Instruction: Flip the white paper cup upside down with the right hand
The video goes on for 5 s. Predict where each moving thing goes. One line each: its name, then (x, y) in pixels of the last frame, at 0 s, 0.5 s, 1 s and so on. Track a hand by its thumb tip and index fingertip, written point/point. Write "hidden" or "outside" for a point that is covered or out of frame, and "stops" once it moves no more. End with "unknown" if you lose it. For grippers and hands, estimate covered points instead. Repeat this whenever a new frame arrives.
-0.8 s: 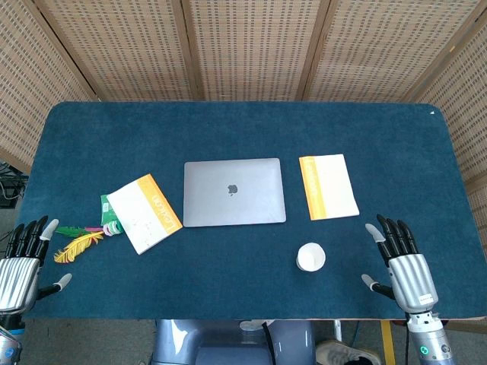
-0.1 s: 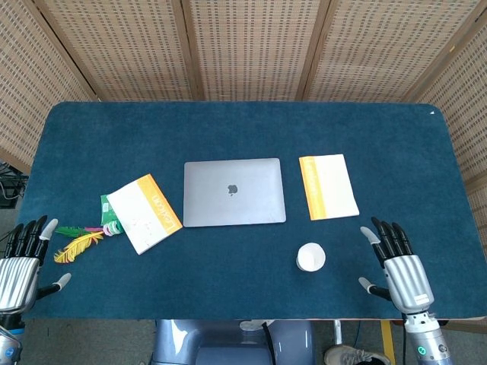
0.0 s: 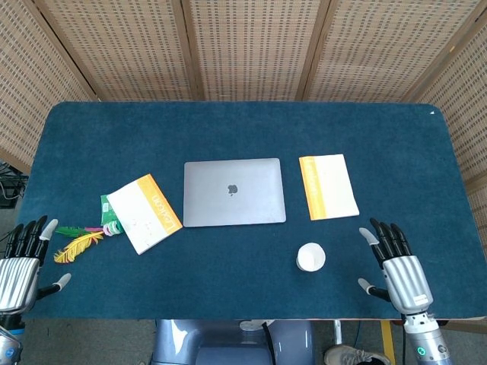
white paper cup: (310, 257) (310, 257) (310, 257) (310, 257) (310, 259) (305, 258) (302, 240) (302, 226) (314, 228) (318, 231) (318, 231)
right robot hand: (359, 279)/(360, 228) (337, 282)/(334, 233) (321, 281)/(314, 239) (315, 279)/(305, 241) (313, 276)/(305, 244) (306, 272)/(301, 243) (302, 252)/(301, 225) (301, 237)/(304, 211) (319, 237)/(319, 203) (316, 243)/(316, 203) (308, 244)/(308, 210)

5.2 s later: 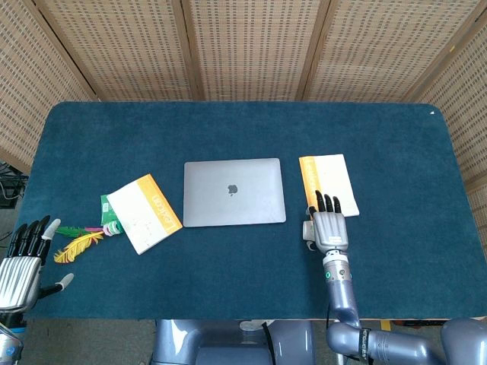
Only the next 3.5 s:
white paper cup: (318, 231) (318, 232) (309, 230) (301, 229) (300, 226) (302, 227) (308, 229) (311, 231)
right robot hand: (308, 243)/(307, 214) (309, 243)/(309, 218) (300, 239)/(303, 217) (294, 238)/(298, 214) (295, 235)/(298, 210) (297, 235)/(301, 210) (308, 238)/(313, 210) (323, 244)/(333, 202)

